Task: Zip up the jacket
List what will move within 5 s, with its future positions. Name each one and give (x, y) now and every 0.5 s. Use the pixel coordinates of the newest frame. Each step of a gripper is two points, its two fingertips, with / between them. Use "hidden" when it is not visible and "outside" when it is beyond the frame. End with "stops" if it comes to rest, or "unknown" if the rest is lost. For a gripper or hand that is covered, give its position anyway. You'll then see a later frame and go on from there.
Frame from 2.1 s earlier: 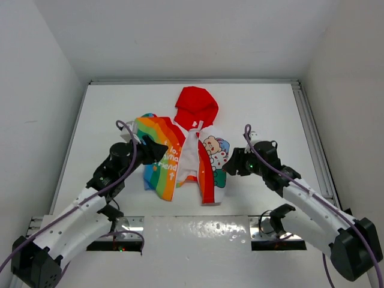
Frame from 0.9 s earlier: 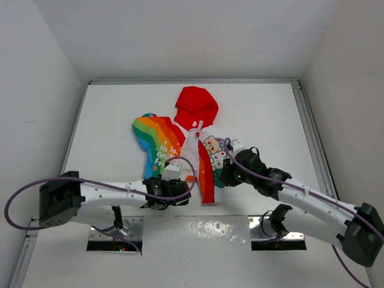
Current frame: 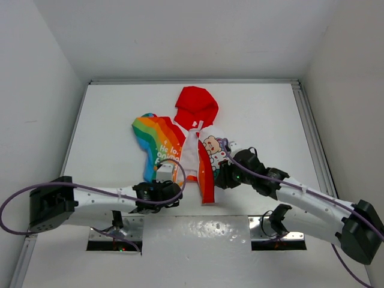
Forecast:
robot's left gripper: (169, 190)/(171, 191) (166, 191)/(172, 191) (171, 190)/(173, 191) (169, 182)/(170, 182) (165, 176)/(166, 176) (162, 175)/(166, 175) (160, 177)/(170, 176) (164, 179)/(174, 179) (160, 180)/(170, 179) (156, 183)/(166, 182) (150, 185)/(158, 184)
robot's right gripper: (215, 182)/(219, 180) (212, 183)/(217, 181) (213, 182)/(214, 181) (190, 190)/(194, 189) (180, 192)/(185, 191) (177, 190)/(179, 190) (179, 186)/(179, 186) (179, 183)/(181, 182) (172, 191)/(177, 191) (167, 188)/(173, 188) (162, 184)/(166, 184)

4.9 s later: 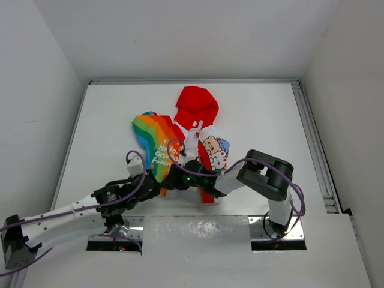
robot's left gripper: (153, 185)/(159, 184) (148, 187)/(159, 184) (151, 189)/(163, 188) (156, 190)/(166, 189) (152, 192)/(163, 189) (158, 192)/(163, 190) (167, 181)/(168, 181) (169, 160)/(170, 160) (167, 158)/(167, 158) (169, 160)/(170, 160) (168, 163)/(173, 163)
robot's right gripper: (161, 184)/(169, 184) (169, 181)/(169, 181) (173, 178)/(174, 178) (178, 179)/(182, 178) (182, 182)/(187, 180) (188, 179)/(193, 177) (191, 185)/(191, 185) (176, 166)/(184, 165) (171, 162)/(176, 161) (170, 158)/(171, 158) (172, 155)/(172, 155)

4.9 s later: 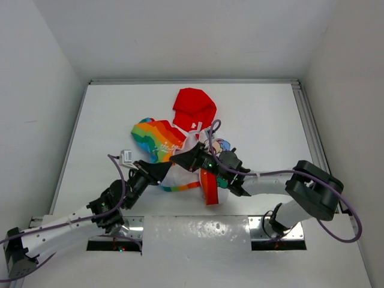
robot's left gripper: (169, 162)/(172, 162) (166, 157)/(173, 157) (154, 142)/(160, 139) (163, 141)/(167, 142) (171, 149)/(176, 151) (176, 150)/(181, 152) (179, 148)/(181, 149) (180, 149)/(181, 149) (182, 149)/(182, 149) (168, 138)/(169, 139) (175, 151)/(176, 151)
robot's right gripper: (171, 157)/(171, 157) (175, 157)/(175, 157) (180, 155)/(180, 155) (183, 146)/(183, 146) (180, 145)/(180, 145) (180, 145)/(180, 145) (180, 145)/(180, 145) (180, 146)/(180, 146) (180, 145)/(180, 145) (195, 148)/(197, 148) (208, 193)/(208, 193)

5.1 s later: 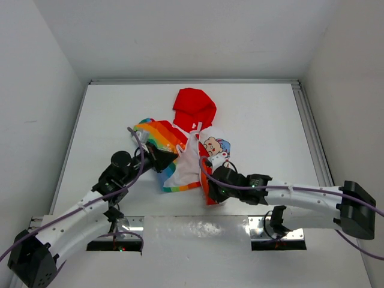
rainbow jacket with red hood: (185, 147) (185, 148) (185, 148) (185, 148) (186, 148) (186, 149) (186, 149) (185, 151) (184, 155) stops
robot's right gripper: (208, 195)/(211, 193) (208, 199)/(216, 195) (199, 194)/(199, 194) (210, 201)/(213, 200) (215, 196)/(221, 194) (216, 199)/(223, 196) (215, 195)/(217, 194) (190, 205)/(190, 205) (208, 205)/(214, 202) (205, 209)/(211, 206) (203, 214)/(209, 211)

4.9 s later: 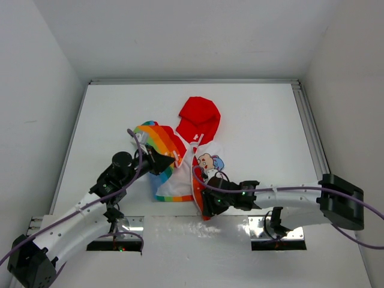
robot's right gripper: (203, 214)/(210, 211) (200, 216)/(208, 211) (198, 213)/(204, 208) (199, 214)/(206, 209) (203, 212)/(204, 212) (209, 189)/(209, 189) (214, 199)/(218, 200) (213, 188)/(221, 186) (202, 203)/(206, 200) (206, 192)/(210, 189) (210, 186)/(212, 185)

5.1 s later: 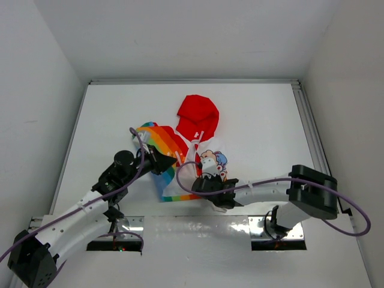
robot's left gripper: (175, 158)/(176, 159) (175, 158)/(176, 159) (175, 158)/(176, 159) (176, 159)/(176, 159) (176, 159)/(176, 159) (176, 159)/(176, 159) (176, 159)/(177, 159) (178, 159)/(179, 159) (183, 159)/(184, 159) stops
robot's right gripper: (211, 186)/(211, 186) (206, 195)/(206, 195) (213, 196)/(215, 195) (212, 198)/(219, 194) (213, 195)/(214, 194) (214, 195)/(217, 194) (217, 193)/(217, 193) (203, 179)/(203, 179) (201, 171)/(201, 171) (195, 161)/(195, 161) (194, 162)/(194, 162)

